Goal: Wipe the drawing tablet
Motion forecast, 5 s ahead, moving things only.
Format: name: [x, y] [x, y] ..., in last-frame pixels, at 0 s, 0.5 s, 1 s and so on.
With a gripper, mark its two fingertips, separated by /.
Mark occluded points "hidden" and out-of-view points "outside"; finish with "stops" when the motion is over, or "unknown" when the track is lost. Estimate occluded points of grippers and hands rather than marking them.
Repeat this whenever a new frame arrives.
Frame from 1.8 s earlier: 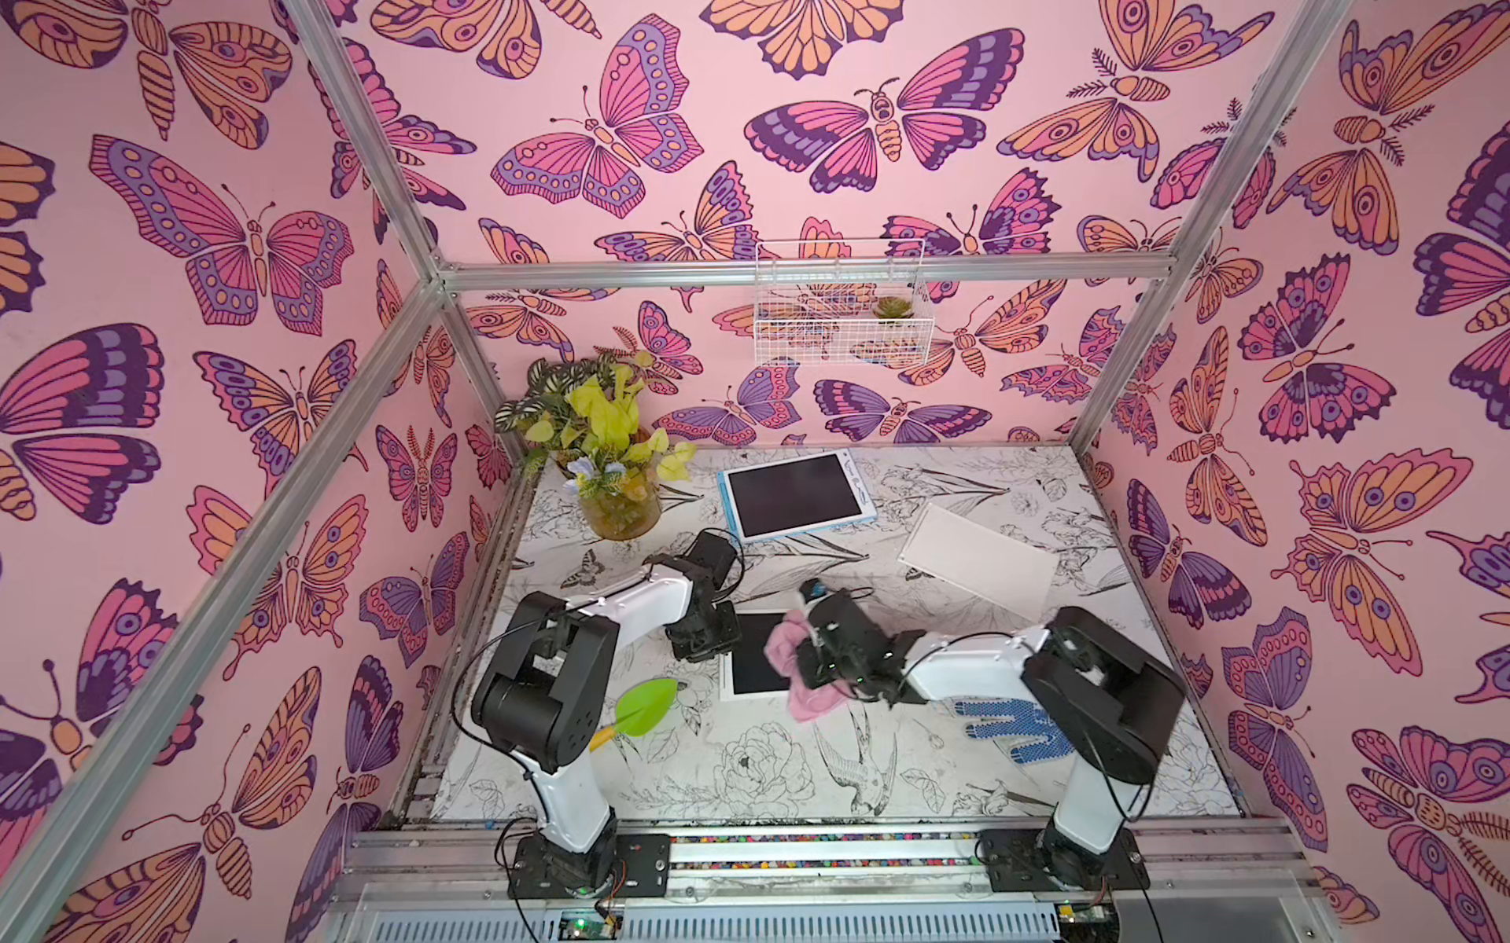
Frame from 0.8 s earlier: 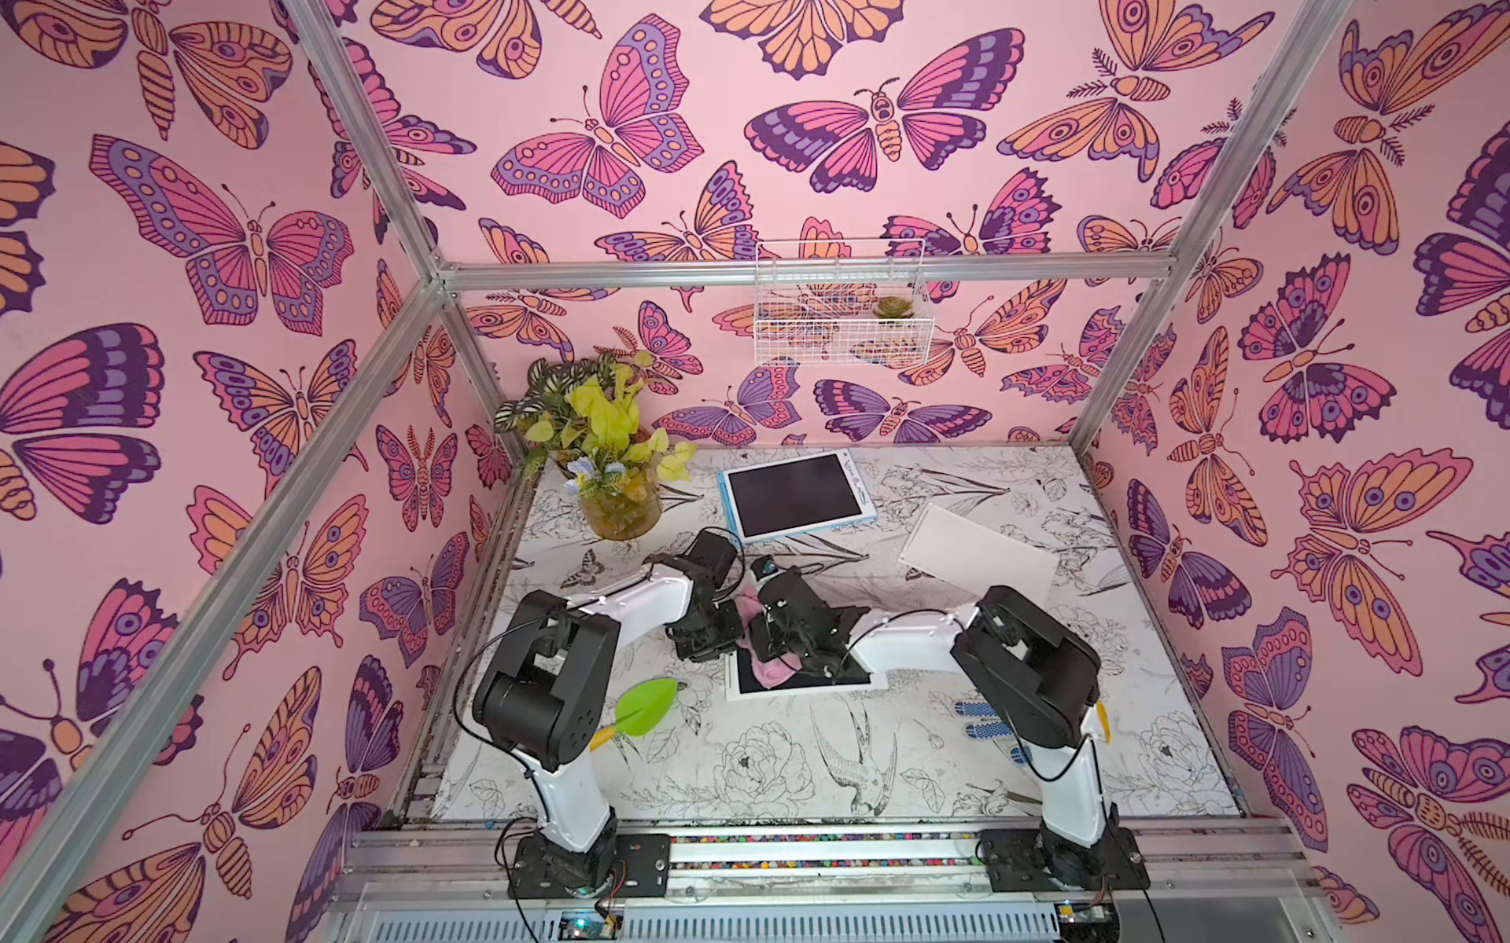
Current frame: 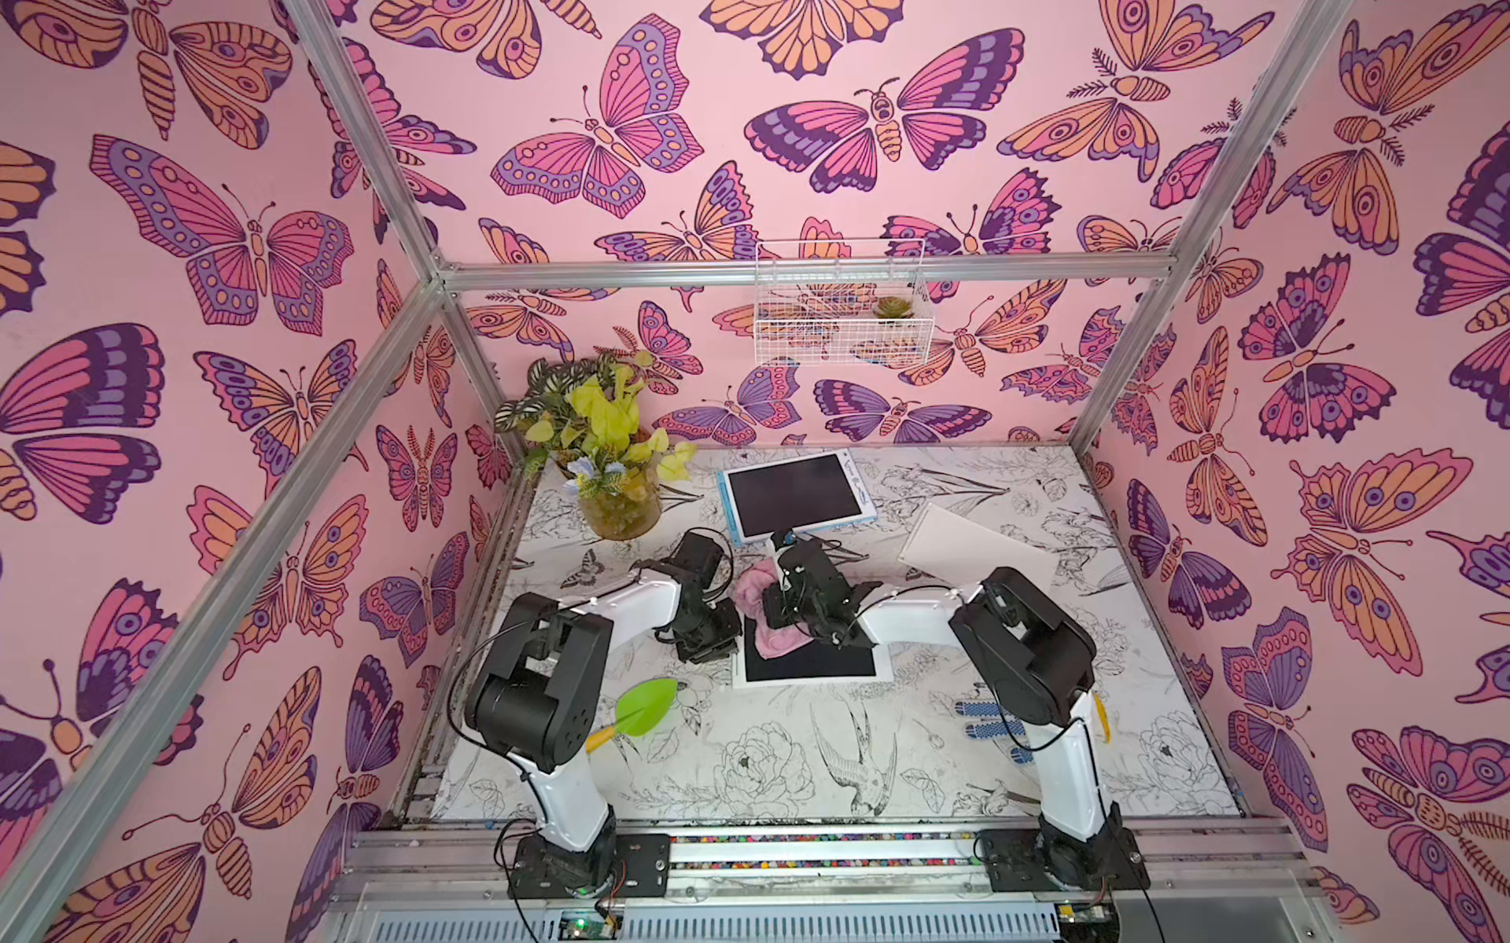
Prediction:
pink cloth: [771, 611] [774, 606] [772, 640] [773, 667] [780, 672] [798, 660] [831, 649] [836, 646] [850, 645] [872, 644] [929, 644]
robot's right gripper: [763, 597]/[766, 596] [762, 593]/[766, 592] [784, 610]/[787, 610] [791, 635]/[794, 634] [773, 656]/[777, 654] [857, 623]/[860, 623] [833, 628]/[837, 627] [756, 660]/[760, 658] [898, 632]/[902, 632] [894, 623]/[898, 623] [981, 638]/[999, 643]

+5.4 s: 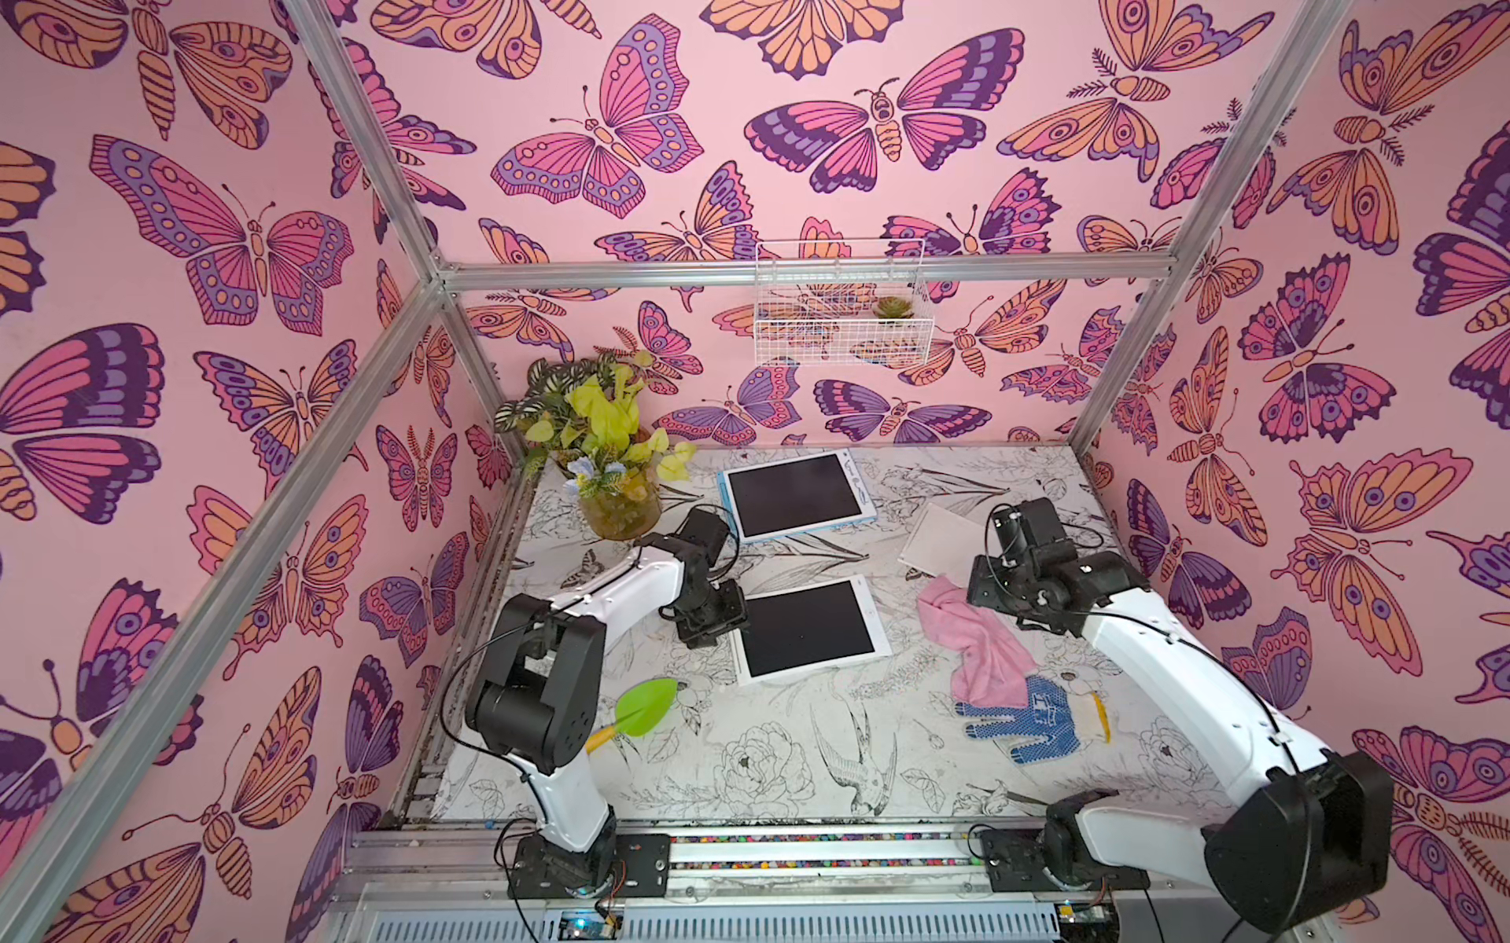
white drawing tablet: [805, 629] [805, 629] [805, 629] [812, 628] [812, 621] [810, 613] [813, 612] [826, 590] [826, 573] [821, 573] [813, 560]
robot's left gripper: [717, 641]/[748, 628] [719, 641]/[750, 620] [725, 647]/[754, 626] [734, 643]/[762, 620] [743, 638]/[769, 614] [744, 637]/[769, 613] [744, 637]/[770, 614] [739, 622]/[766, 597] [745, 551]/[763, 513] [753, 555]/[760, 531] [750, 548]/[751, 547]
robot's right gripper: [973, 585]/[1015, 596] [870, 602]/[905, 613] [852, 602]/[883, 613] [847, 611]/[871, 625] [847, 589]/[862, 603] [855, 580]/[862, 587] [863, 592]/[865, 594] [874, 584]/[877, 585] [870, 581]/[872, 578] [854, 588]/[856, 583] [841, 607]/[857, 567]

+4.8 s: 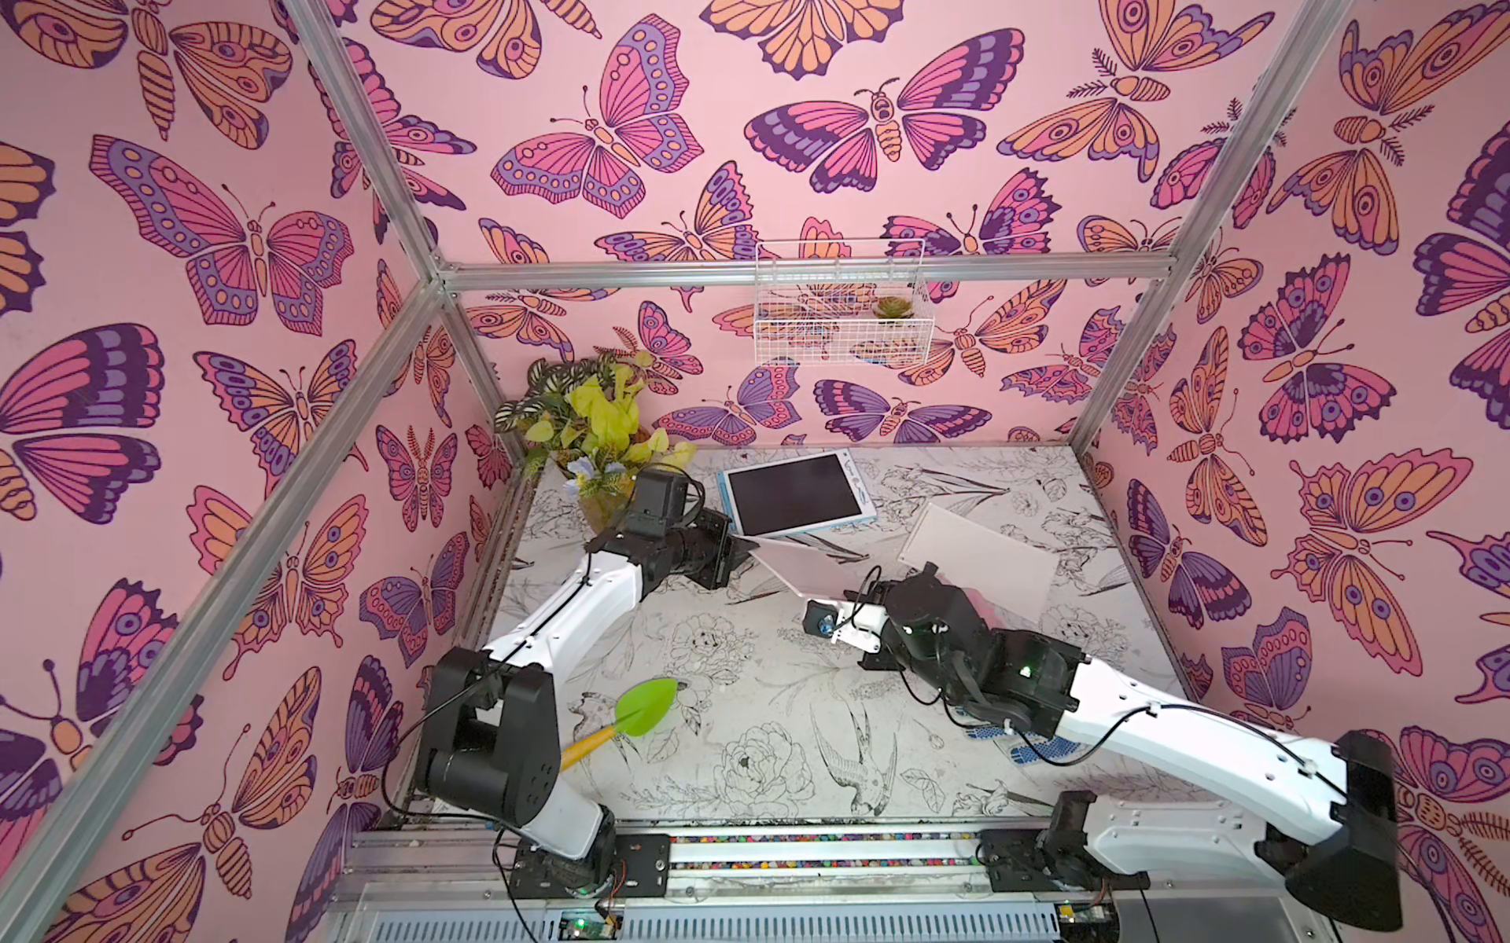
white drawing tablet: [819, 573] [805, 541] [812, 514] [822, 506] [830, 502] [826, 539] [816, 605] [804, 661] [796, 675] stops
robot's left gripper: [755, 547]/[755, 546] [745, 523]/[745, 522] [753, 494]/[753, 493] [763, 487]/[763, 486] [769, 487]/[769, 486] [778, 505]/[772, 480] [744, 539]/[761, 507] [694, 651]/[725, 627] [695, 682]/[727, 659] [706, 685]/[738, 664] [707, 683]/[738, 662]
robot's right gripper: [846, 598]/[847, 593] [884, 568]/[941, 535] [881, 548]/[895, 578] [873, 523]/[875, 545] [864, 522]/[865, 524] [883, 524]/[884, 526] [893, 558]/[894, 559] [844, 644]/[845, 644] [855, 643]/[876, 644] [958, 620]/[1016, 637] [955, 631]/[985, 650]

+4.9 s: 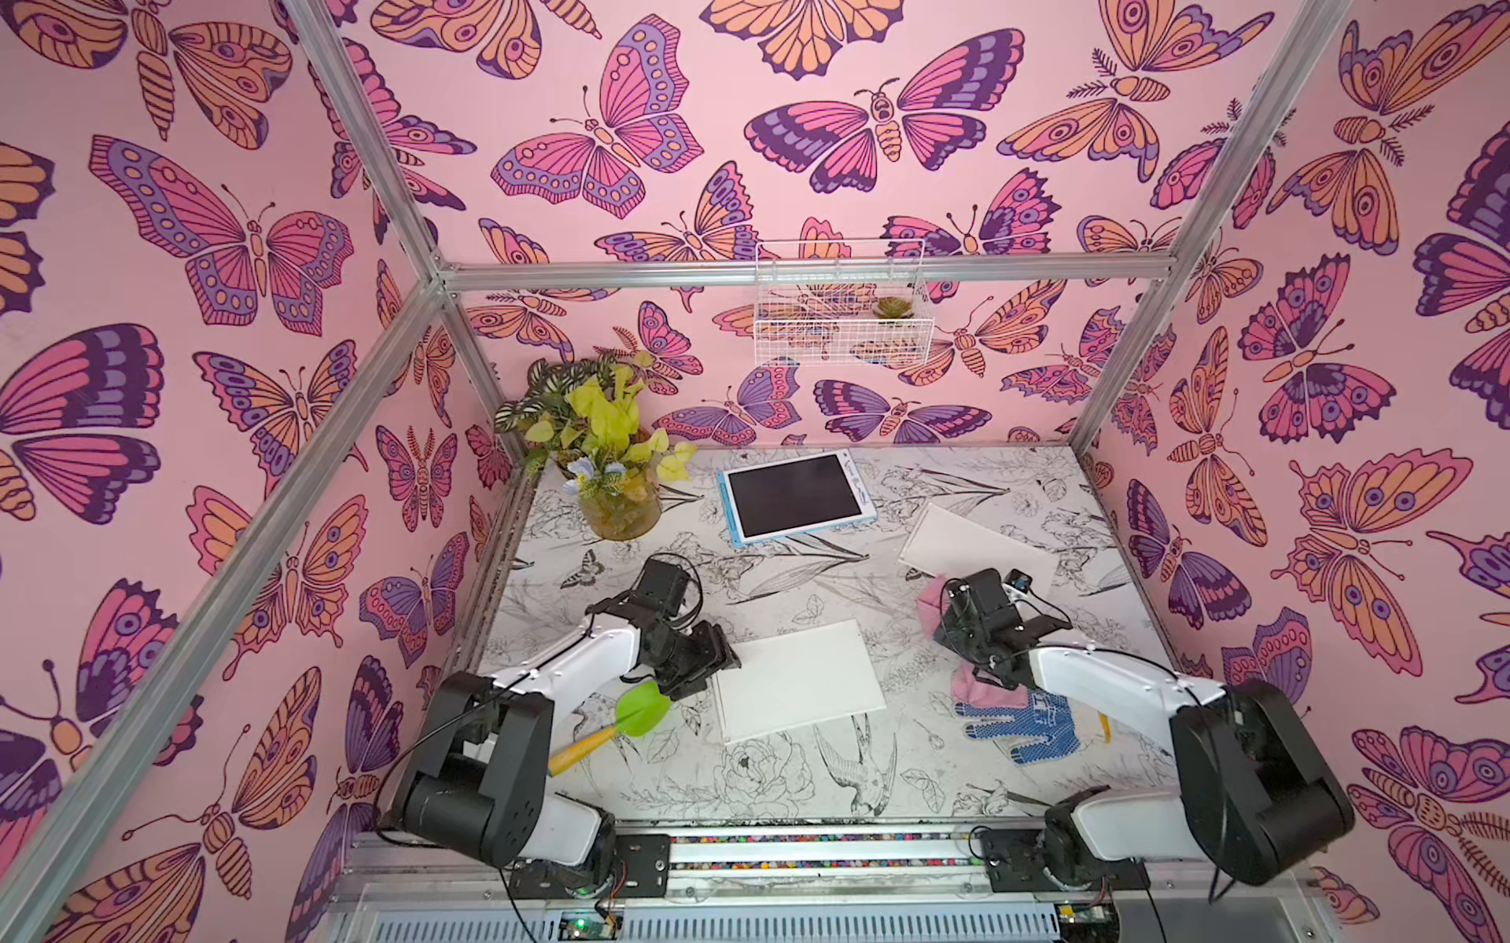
white drawing tablet: [797, 679] [797, 679] [797, 679] [797, 679] [797, 678] [797, 675] [797, 672] [800, 667] [800, 665] [811, 656] [812, 648]
pink cloth: [977, 648] [899, 658] [821, 667] [821, 661] [836, 660] [838, 668] [840, 676] [857, 681] [865, 670] [842, 660] [820, 642]
robot's left gripper: [707, 684]/[739, 662] [699, 690]/[723, 676] [709, 701]/[725, 695] [714, 696]/[721, 693] [716, 695]/[720, 693] [718, 693]/[721, 691] [720, 692]/[723, 690] [721, 691]/[724, 690] [724, 689]/[727, 688] [737, 677]/[739, 676] [740, 675]/[742, 674]
robot's right gripper: [951, 626]/[999, 653] [928, 602]/[932, 603] [801, 650]/[805, 647] [821, 646]/[825, 643] [777, 651]/[781, 648] [790, 654]/[794, 651] [810, 673]/[814, 670] [853, 667]/[857, 665] [883, 664]/[887, 662] [841, 650]/[846, 648] [795, 635]/[799, 633]

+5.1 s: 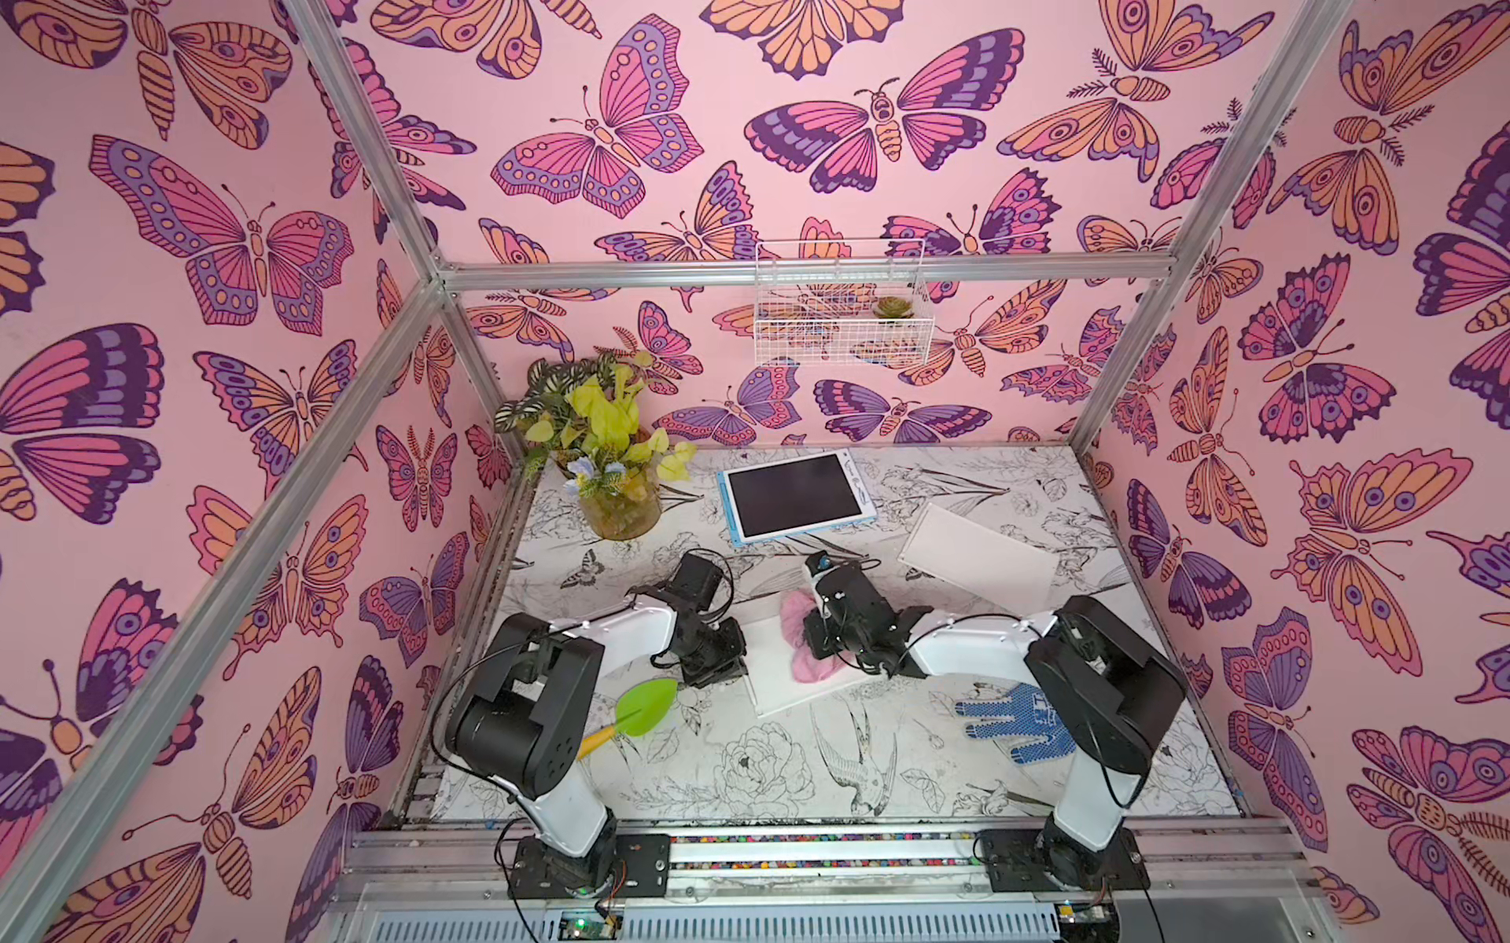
white drawing tablet: [812, 646] [814, 641] [812, 639] [812, 639] [812, 638] [812, 637] [812, 637] [812, 637] [812, 637] [797, 629] [693, 616]
pink cloth: [814, 637] [783, 627] [817, 629] [827, 654] [868, 660] [917, 660] [967, 660] [979, 660] stops
robot's left gripper: [741, 674]/[743, 673] [742, 674]/[744, 672] [741, 673]/[742, 671] [741, 671]/[743, 669] [742, 670]/[743, 669] [738, 664]/[740, 663] [691, 641]/[692, 641] [732, 653]/[759, 637] [746, 682]/[774, 662] [727, 661]/[750, 643] [623, 644]/[646, 626]
robot's right gripper: [807, 621]/[811, 620] [771, 615]/[775, 613] [798, 615]/[801, 613] [794, 665]/[797, 663] [771, 689]/[775, 686] [933, 637]/[938, 637] [996, 649]/[1026, 659] [913, 583]/[956, 586] [865, 618]/[899, 623] [845, 621]/[876, 628] [741, 600]/[768, 608]

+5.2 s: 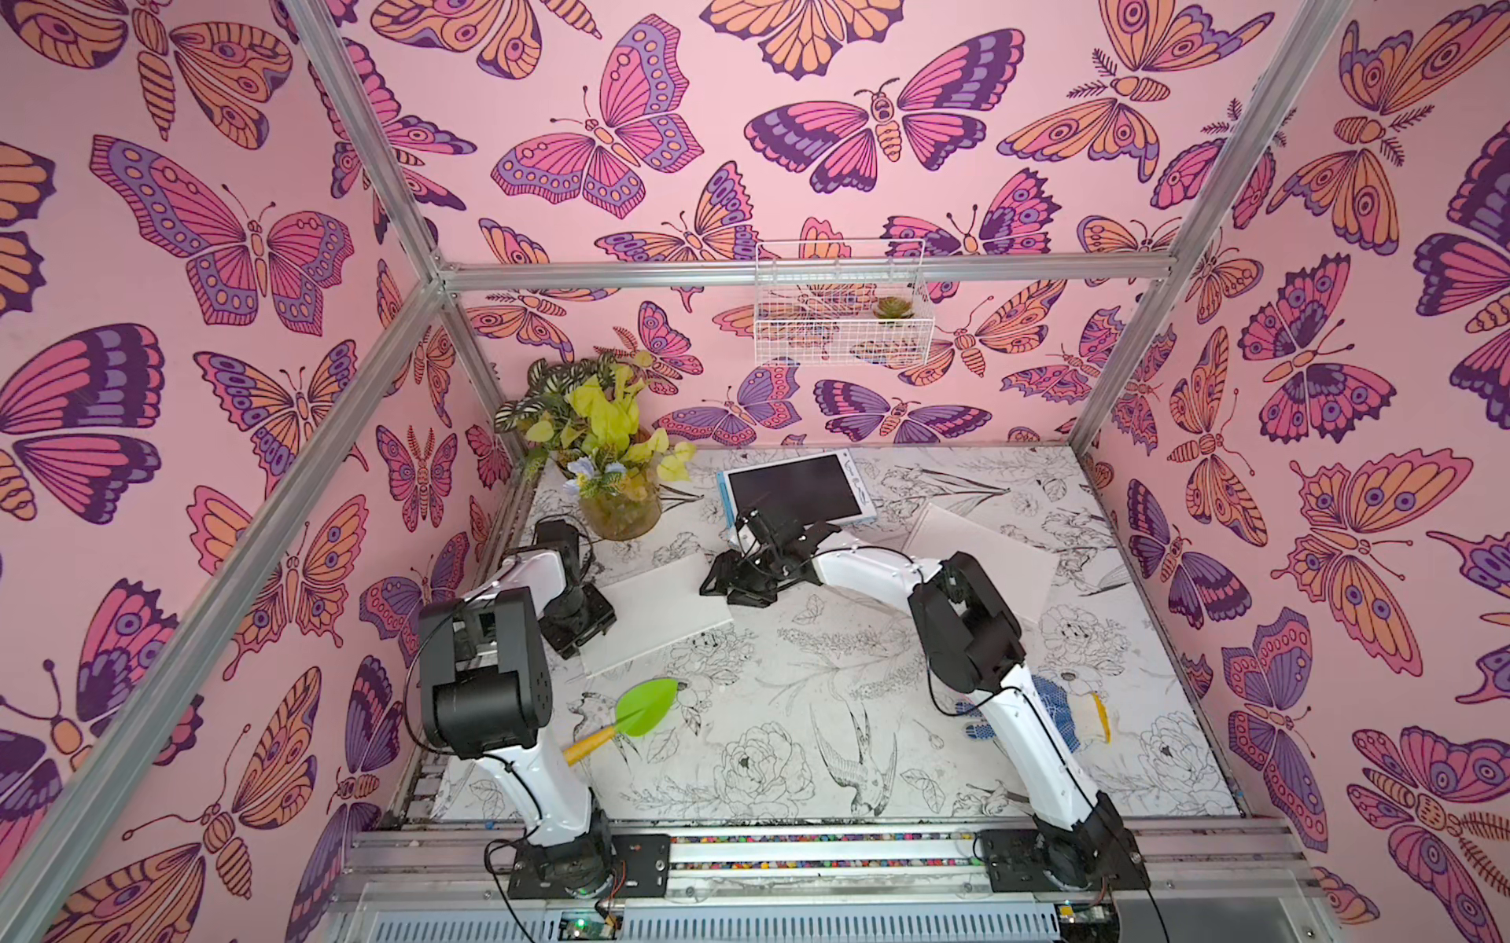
blue-edged drawing tablet: [795, 495] [795, 495] [795, 495] [795, 495] [795, 495] [795, 495] [795, 495] [795, 496] [800, 525] [809, 571] [821, 622]
robot's left gripper: [582, 651]/[607, 631] [611, 600]/[640, 578] [701, 577]/[725, 557] [769, 595]/[790, 575] [731, 581]/[750, 560] [717, 563]/[740, 542] [718, 531]/[747, 512] [730, 525]/[757, 508] [733, 547]/[760, 529] [732, 605]/[761, 587] [739, 666]/[770, 647]
robot's right gripper: [699, 592]/[725, 602] [716, 589]/[743, 595] [803, 536]/[828, 545] [855, 501]/[878, 515] [864, 493]/[884, 511] [867, 481]/[885, 499] [863, 471]/[878, 491] [854, 476]/[867, 496] [861, 504]/[877, 522] [868, 564]/[889, 580] [879, 621]/[905, 632]

